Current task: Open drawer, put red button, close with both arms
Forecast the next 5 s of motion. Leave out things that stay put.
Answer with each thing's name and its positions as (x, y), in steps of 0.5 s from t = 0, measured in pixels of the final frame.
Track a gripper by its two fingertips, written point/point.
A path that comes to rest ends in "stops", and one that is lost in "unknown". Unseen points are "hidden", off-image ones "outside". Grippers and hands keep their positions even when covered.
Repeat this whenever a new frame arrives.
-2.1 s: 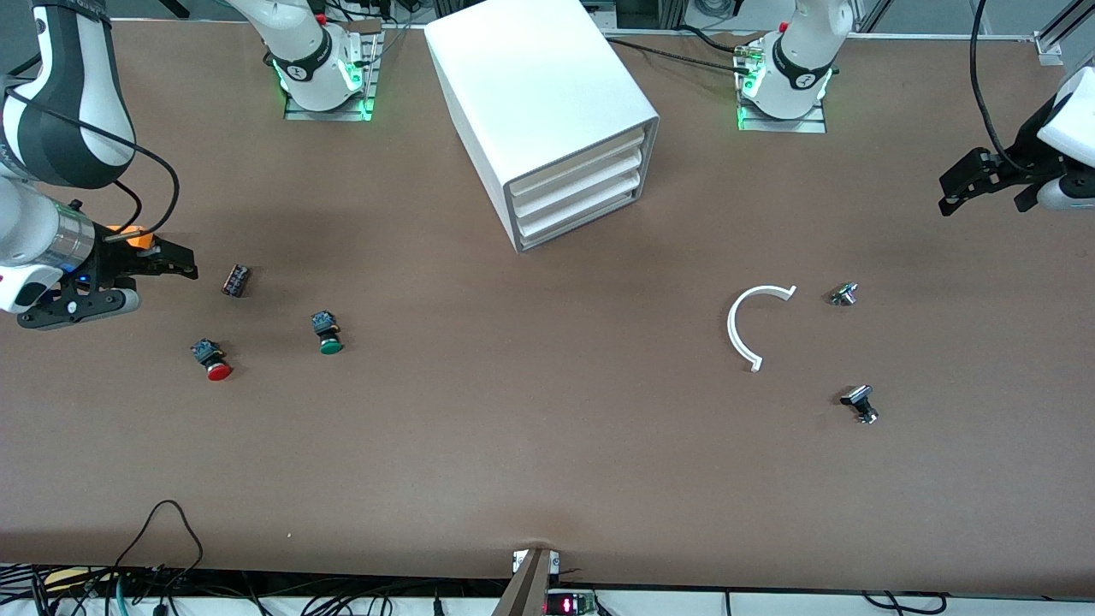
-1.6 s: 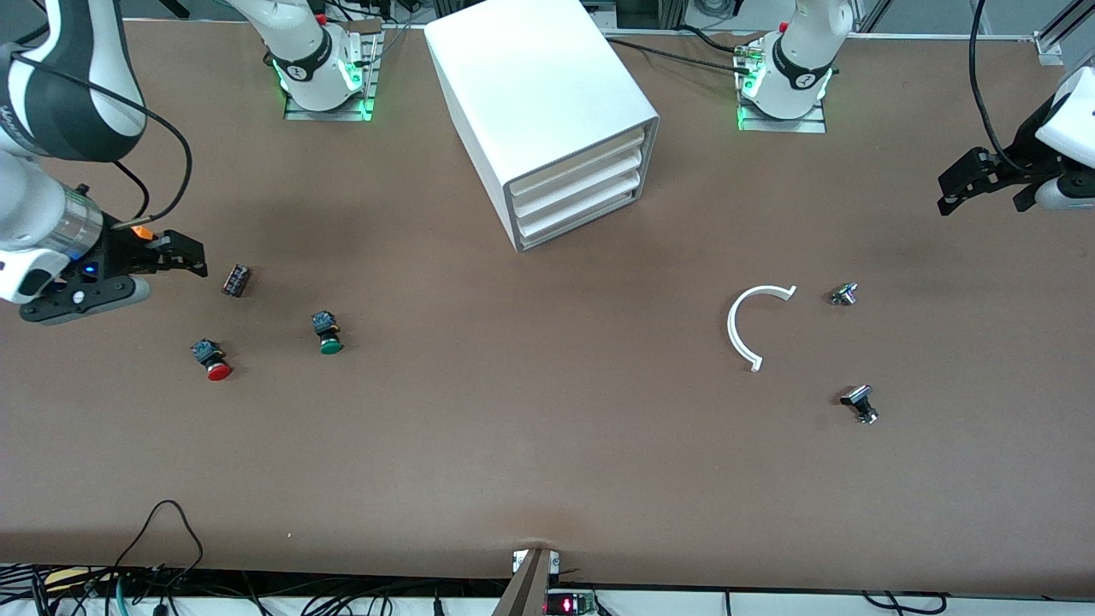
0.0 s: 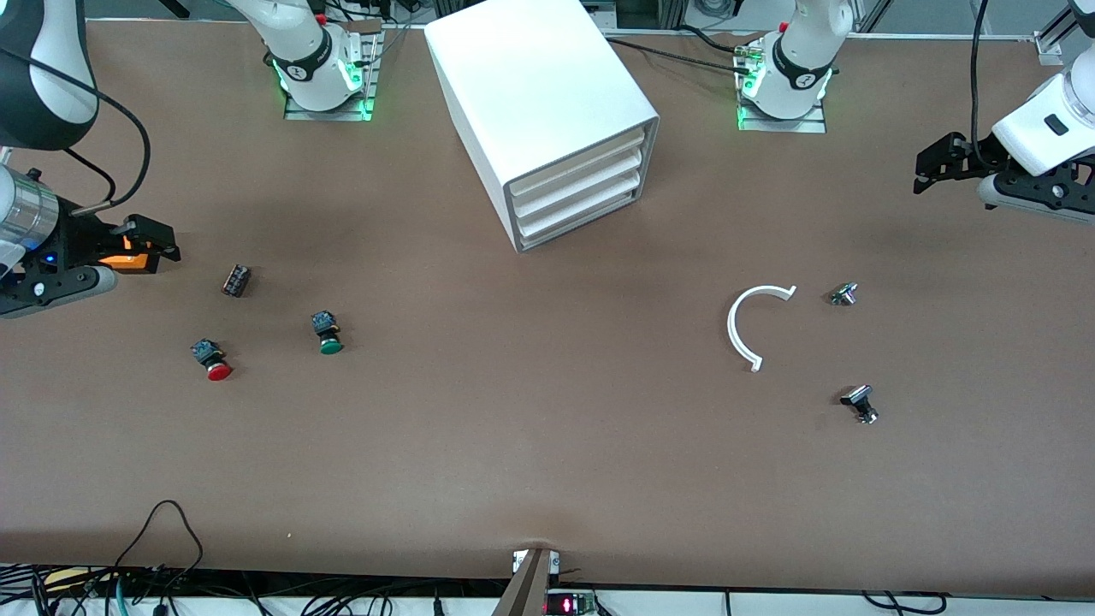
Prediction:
robot's left gripper: (920, 182)/(989, 195) (916, 183)/(983, 197) (832, 191)/(885, 210) (712, 193)/(757, 219) (640, 189)/(678, 214) (619, 195)/(647, 215) (595, 181)/(620, 202) (587, 179)/(610, 201) (578, 176)/(596, 195) (579, 178)/(592, 192) (580, 179)/(586, 185)

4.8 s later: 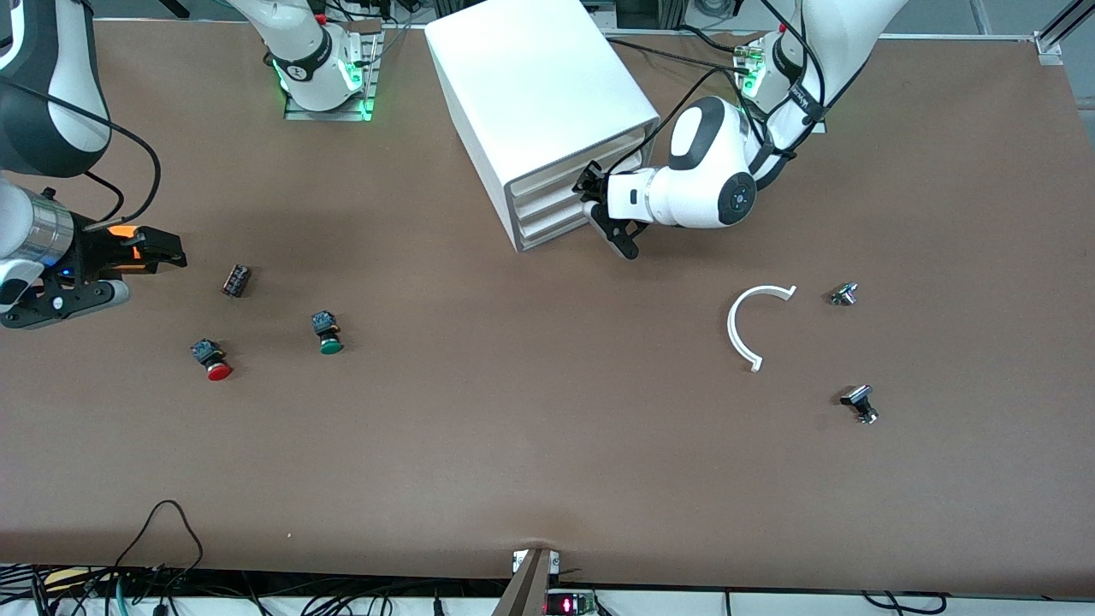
white drawer: (553, 133) (553, 133) (556, 139) (564, 154) (571, 164) (578, 175) (585, 185) (589, 192) (595, 201) stops
robot's left gripper: (580, 179)/(588, 187) (581, 179)/(586, 185) (584, 183)/(590, 188) (594, 194)/(599, 199) (600, 202)/(605, 207) (608, 213)/(613, 218) (615, 225)/(620, 230) (620, 232)/(625, 236) (626, 239)/(631, 244) (632, 246)/(645, 257) (674, 266)/(708, 289)
robot's right gripper: (122, 277)/(180, 261) (122, 277)/(181, 261) (122, 277)/(181, 261) (122, 280)/(181, 263) (128, 304)/(182, 279) (133, 322)/(180, 290) (147, 332)/(190, 302) (164, 344)/(206, 314) (171, 358)/(211, 328) (181, 362)/(220, 335) (196, 360)/(226, 338)

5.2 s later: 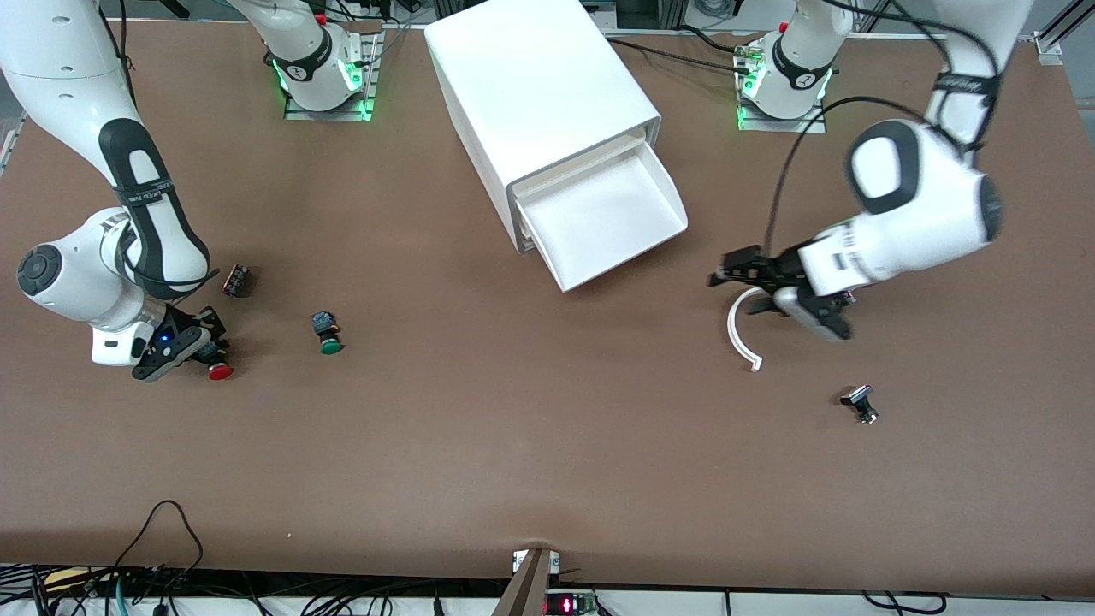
red push button: (212, 359) (221, 372) (230, 385) (263, 383) (333, 359) (422, 322) (504, 287) (582, 255) (604, 253) (614, 236) (613, 236)
robot's left gripper: (715, 277)/(752, 299) (865, 280)/(915, 292) (962, 251)/(1030, 243) (957, 240)/(1024, 226) (979, 227)/(1051, 211) (985, 233)/(1056, 218) (996, 233)/(1068, 219) stops
robot's right gripper: (202, 358)/(223, 342) (195, 368)/(212, 355) (209, 386)/(226, 371) (251, 374)/(270, 360) (314, 346)/(337, 335) (407, 303)/(432, 296) (497, 258)/(522, 255) (571, 244)/(595, 242) (595, 243)/(618, 240) (603, 226)/(625, 223) (585, 226)/(625, 223)

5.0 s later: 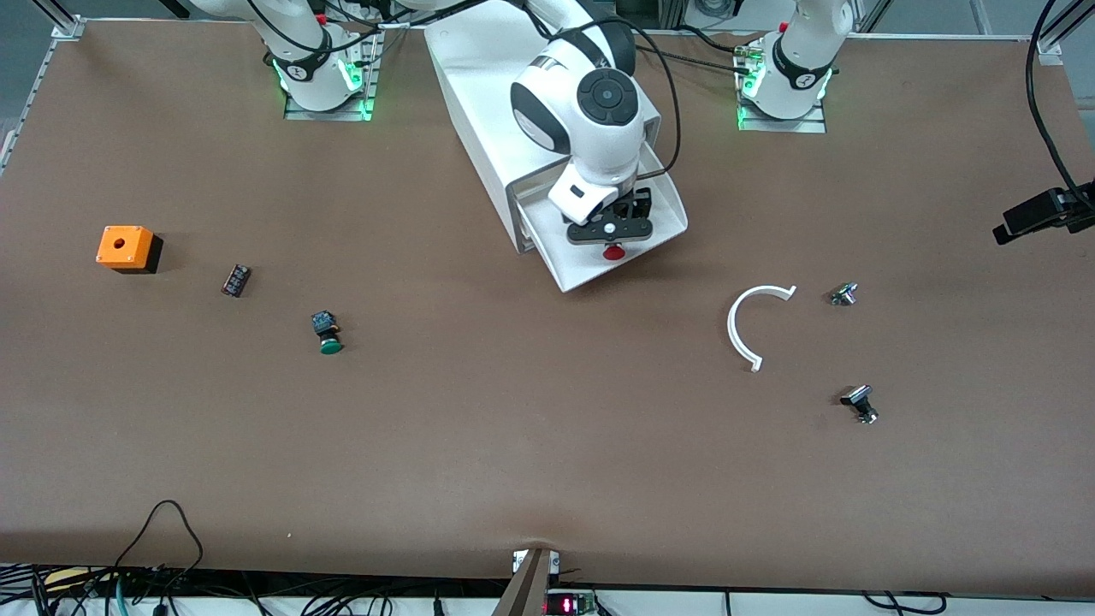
white drawer: (597, 209) (597, 209) (597, 209) (597, 209) (597, 209) (597, 209) (597, 209) (589, 195) (573, 169) (554, 137) (553, 133)
robot's left gripper: (1000, 234)/(1072, 220) (972, 244)/(1039, 237) (891, 304)/(948, 292) (804, 338)/(853, 317) (718, 342)/(760, 314) (651, 325)/(688, 296) (621, 295)/(657, 268) (602, 269)/(639, 242) (587, 242)/(623, 215) (564, 216)/(601, 190) (565, 215)/(601, 189)
robot's right gripper: (581, 226)/(624, 224) (515, 253)/(571, 247) (434, 304)/(491, 291) (331, 335)/(388, 314) (228, 319)/(285, 294) (155, 283)/(214, 262) (115, 243)/(176, 226) (84, 224)/(148, 210) (64, 228)/(132, 224) (56, 229)/(125, 226) (55, 228)/(124, 225)

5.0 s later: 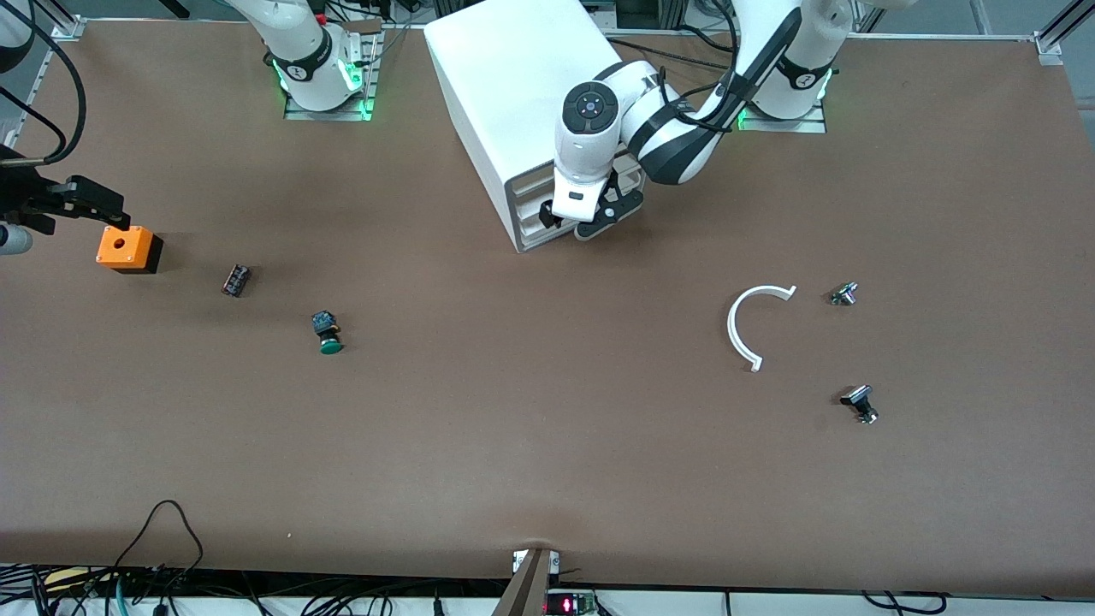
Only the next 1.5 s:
robot's left gripper: (564, 214)/(601, 189) (606, 255)/(646, 231) (682, 292)/(726, 267) (817, 247)/(878, 223)

